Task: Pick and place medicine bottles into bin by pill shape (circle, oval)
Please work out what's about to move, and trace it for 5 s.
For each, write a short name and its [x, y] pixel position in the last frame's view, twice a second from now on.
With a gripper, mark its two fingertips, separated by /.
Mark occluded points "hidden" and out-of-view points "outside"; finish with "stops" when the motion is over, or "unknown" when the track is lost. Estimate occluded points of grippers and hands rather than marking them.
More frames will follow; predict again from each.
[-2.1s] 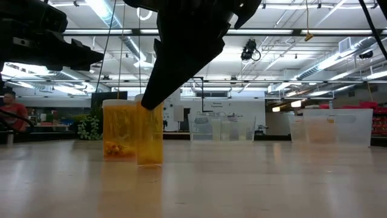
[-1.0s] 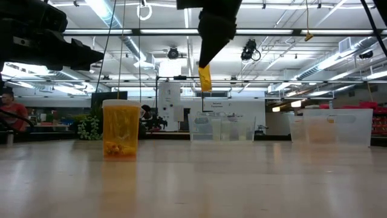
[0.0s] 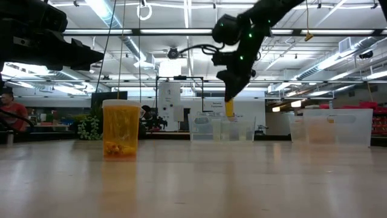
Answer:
slim amber pill bottle: [229, 107] [233, 117] [237, 128] stops
wide amber pill bottle: [120, 129] [120, 129] [120, 129] [120, 129] [120, 129] [120, 129] [120, 129] [120, 129] [120, 129] [123, 129] [138, 125]
right gripper: [226, 102]/[231, 101] [229, 111]/[235, 110] [233, 120]/[239, 119] [225, 114]/[233, 114] [196, 84]/[205, 84] [165, 75]/[172, 77] [121, 71]/[130, 78] [105, 82]/[115, 87] [106, 101]/[116, 101] [110, 114]/[120, 110] [127, 113]/[137, 109]

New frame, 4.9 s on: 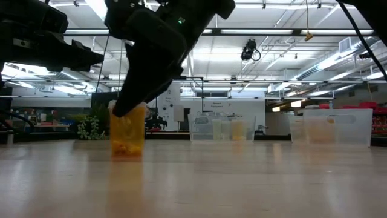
wide amber pill bottle: [128, 128] [180, 111] [233, 95] [269, 88] [281, 93] [292, 99] [303, 109] [309, 121] [313, 127] stops
right gripper: [117, 116]/[126, 112] [170, 103]/[181, 99] [224, 90]/[235, 85] [260, 84]/[272, 79] [272, 90]/[284, 86] [284, 96]/[297, 92] [294, 107]/[307, 103] [299, 116]/[315, 112] [302, 121]/[320, 118] [299, 115]/[315, 114] [295, 107]/[308, 106]

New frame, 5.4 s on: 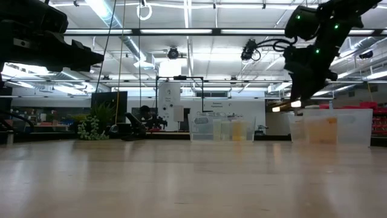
right gripper: [291, 101]/[303, 101] [278, 61]/[278, 73] [285, 67]/[282, 78] [293, 64]/[287, 74] [297, 56]/[290, 68] [296, 59]/[291, 71] stops

